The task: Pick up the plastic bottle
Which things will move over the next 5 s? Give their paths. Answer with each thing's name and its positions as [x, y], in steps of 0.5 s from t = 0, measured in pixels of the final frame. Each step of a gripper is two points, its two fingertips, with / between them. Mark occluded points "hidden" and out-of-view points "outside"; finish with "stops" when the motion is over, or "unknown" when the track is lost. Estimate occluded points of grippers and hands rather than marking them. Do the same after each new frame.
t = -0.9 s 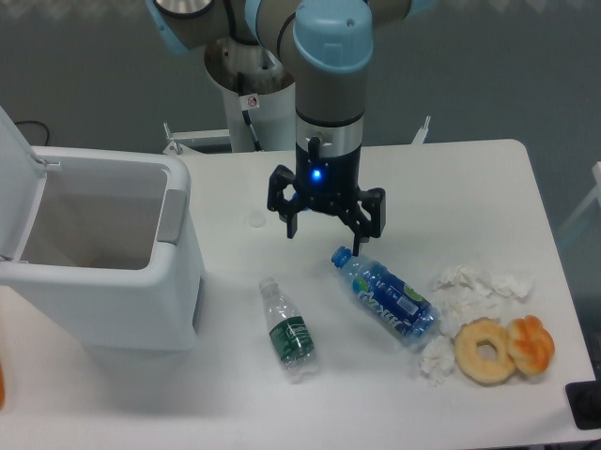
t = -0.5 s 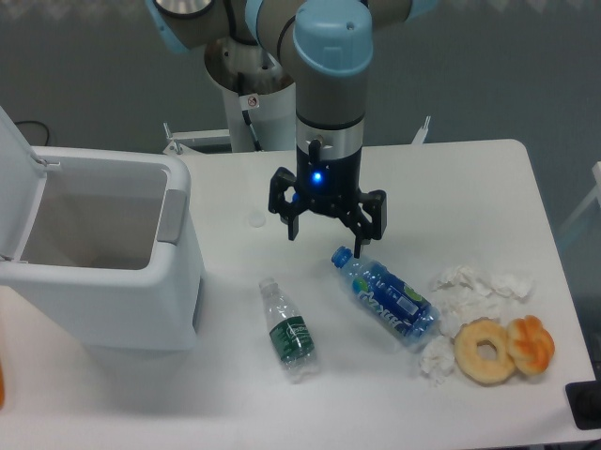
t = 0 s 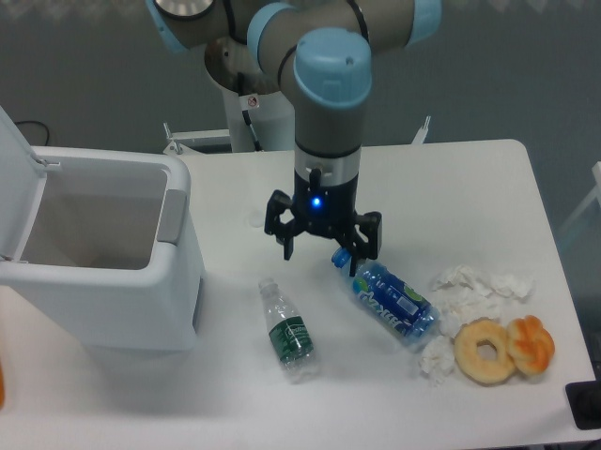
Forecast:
gripper: [349, 272]/[289, 257] [331, 309]/[272, 296] [330, 319]/[271, 317] [331, 326]/[275, 328] [329, 336]/[274, 335] [325, 351]/[271, 351] [324, 355]/[271, 355] [324, 358]/[272, 359] [325, 358]/[273, 360] [323, 357]/[272, 359] [323, 361]/[275, 363]

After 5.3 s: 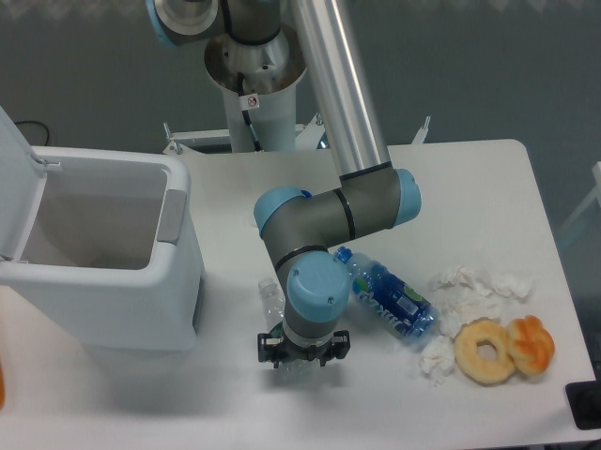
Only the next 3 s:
clear plastic bottle with green label: [288, 331] [289, 330] [290, 329] [293, 326] [300, 317] [310, 304] [316, 295]
gripper: [320, 361]/[277, 363] [321, 359]/[280, 361] [319, 359]/[282, 361] [318, 359]/[282, 360] [322, 357]/[284, 353] [326, 345]/[288, 331] [317, 328]/[281, 312]

